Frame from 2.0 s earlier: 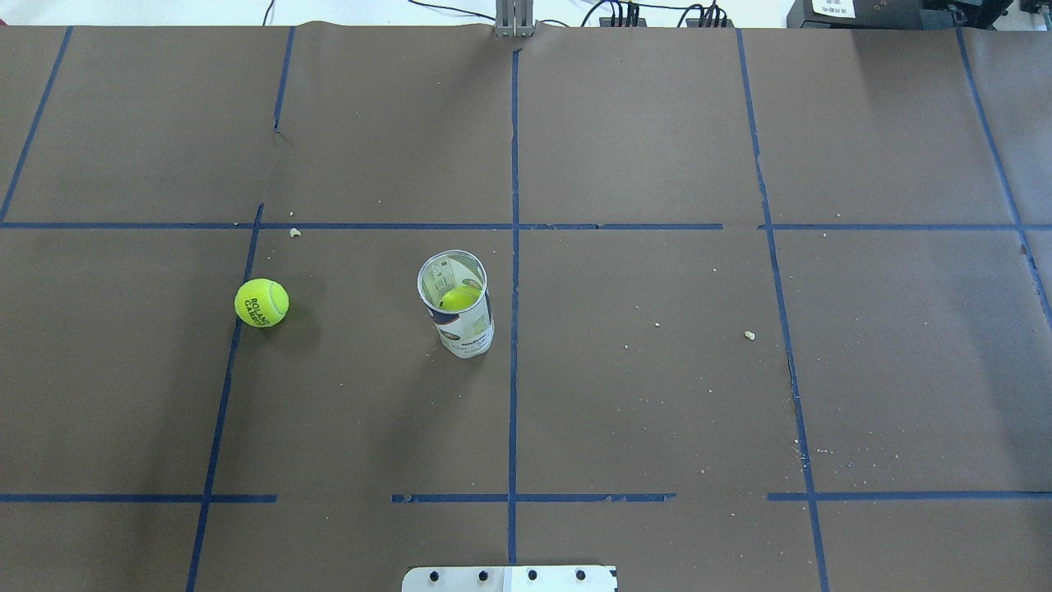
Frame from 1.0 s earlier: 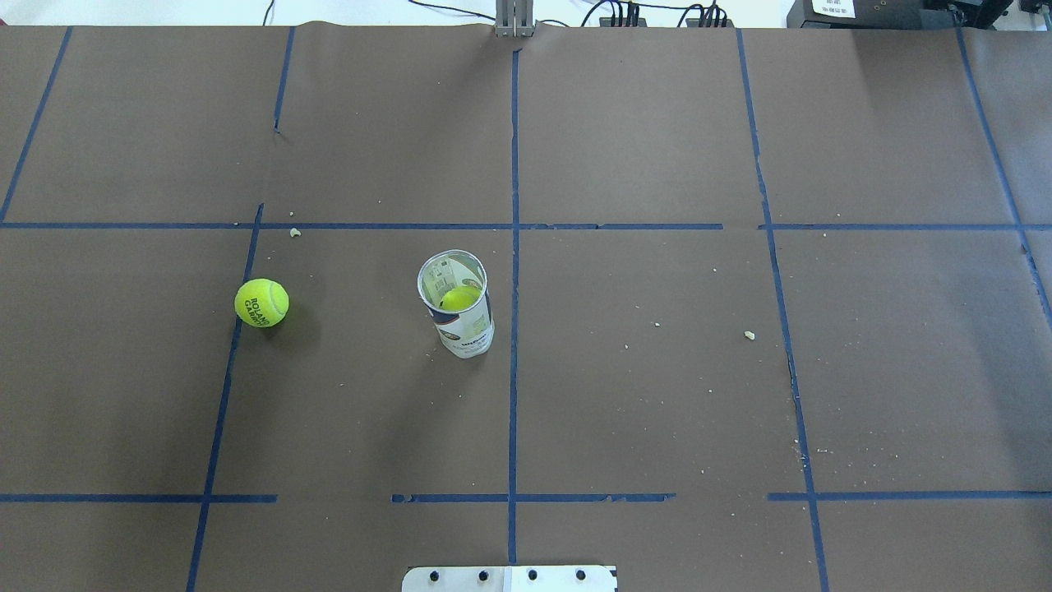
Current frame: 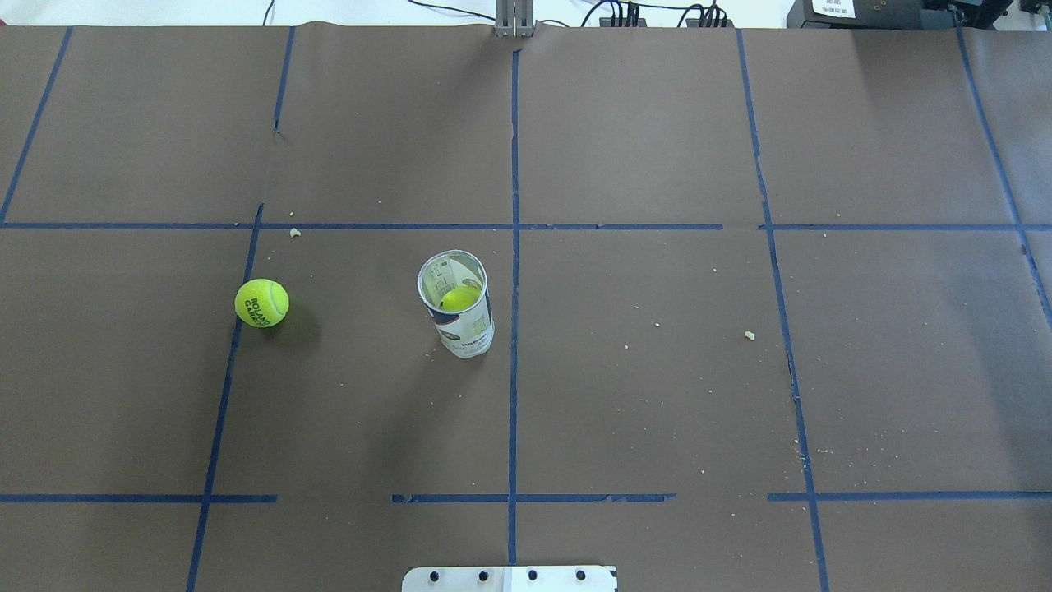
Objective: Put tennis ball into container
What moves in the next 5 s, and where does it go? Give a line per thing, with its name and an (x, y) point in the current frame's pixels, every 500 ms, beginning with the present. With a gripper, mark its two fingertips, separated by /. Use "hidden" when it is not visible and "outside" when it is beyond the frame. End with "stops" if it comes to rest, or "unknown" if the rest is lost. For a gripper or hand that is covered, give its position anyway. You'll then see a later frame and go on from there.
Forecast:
yellow tennis ball: (261, 303) (261, 303) (261, 303) (261, 303) (261, 303) (261, 303) (262, 303) (263, 302) (272, 269) (282, 236) (326, 232)
robot's left gripper: outside (25, 196)/(92, 196) (174, 239)/(239, 233) (214, 273)/(276, 267) (222, 290)/(283, 285) (228, 298)/(289, 293) (235, 304)/(293, 300) (250, 306)/(291, 303) (248, 293)/(292, 290) (238, 242)/(291, 235) (319, 230)/(375, 213)

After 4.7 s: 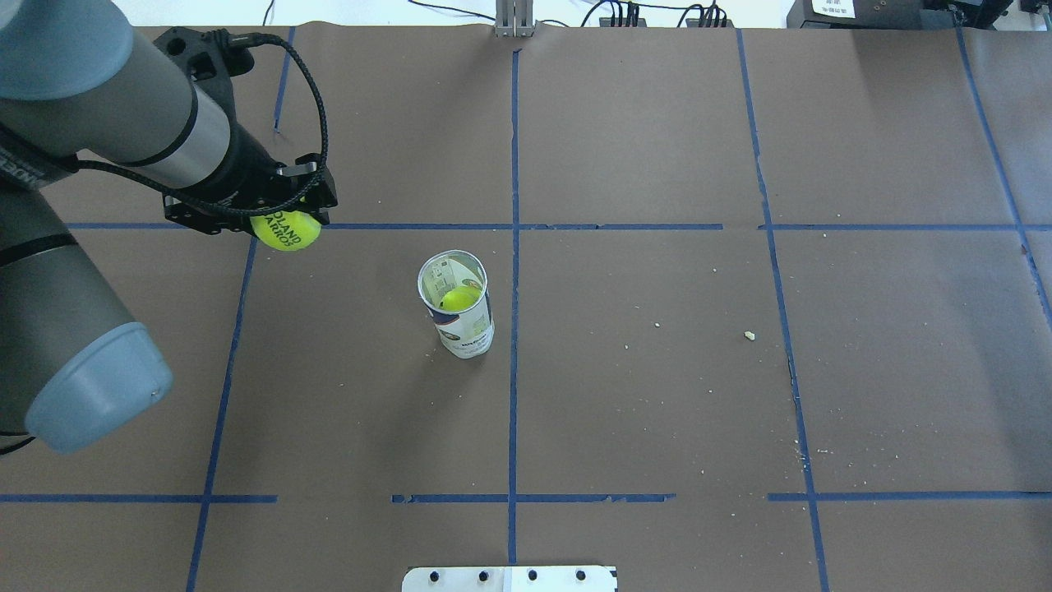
yellow tennis ball: (286, 220) (363, 243) (438, 265) (445, 270) (452, 288) stops
robot's left gripper: (265, 230)/(321, 218) (375, 242)/(429, 223) (412, 276)/(465, 257) (416, 277)/(472, 257) (399, 277)/(476, 252) (286, 212)/(364, 209) (41, 126)/(114, 145) outside outside outside outside

